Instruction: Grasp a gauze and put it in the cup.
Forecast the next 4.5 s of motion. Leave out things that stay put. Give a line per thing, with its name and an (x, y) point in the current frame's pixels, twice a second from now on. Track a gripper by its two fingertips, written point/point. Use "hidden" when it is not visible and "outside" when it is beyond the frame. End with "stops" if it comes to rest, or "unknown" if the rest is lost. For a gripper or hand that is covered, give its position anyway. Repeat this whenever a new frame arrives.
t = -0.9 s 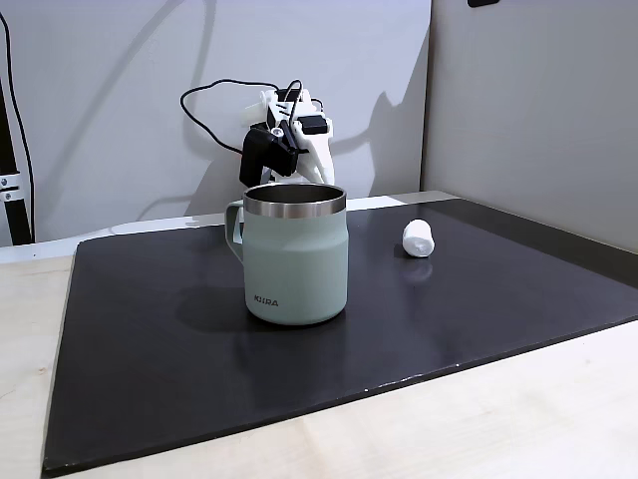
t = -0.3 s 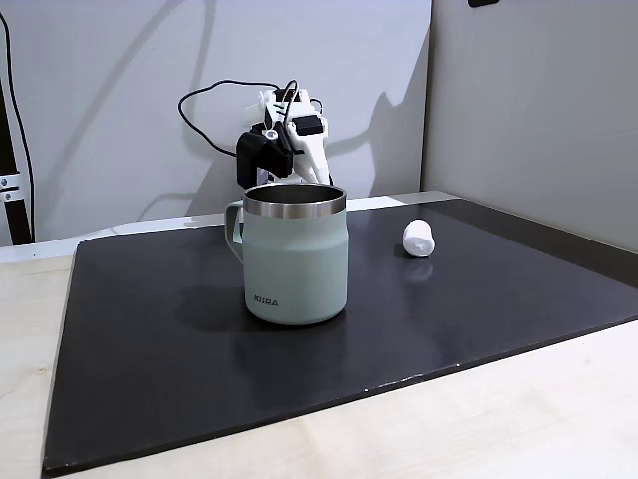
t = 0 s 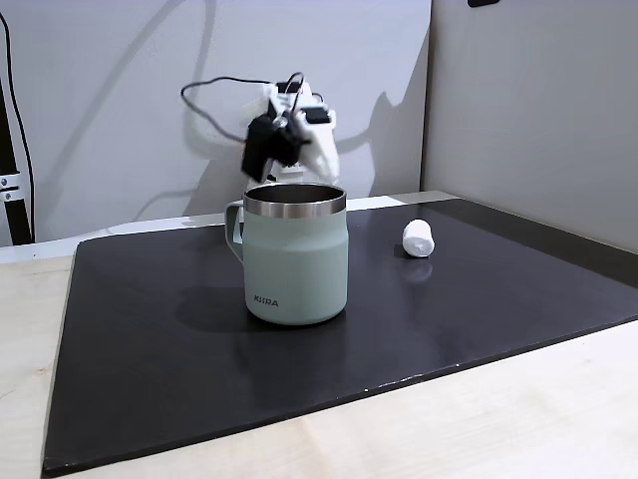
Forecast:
white gauze roll: (418, 238) (418, 238) (418, 238) (418, 238) (415, 238) (410, 238) (403, 227) (392, 174) (345, 132) (284, 115)
white robot gripper: (327, 189)/(335, 184) (345, 157)/(354, 151) (361, 165)/(388, 159) (375, 200)/(431, 194) (384, 222)/(441, 216) (389, 235)/(429, 231) (390, 233)/(418, 231) (377, 177)/(407, 173) (332, 132)/(358, 129) (276, 117)/(293, 115)

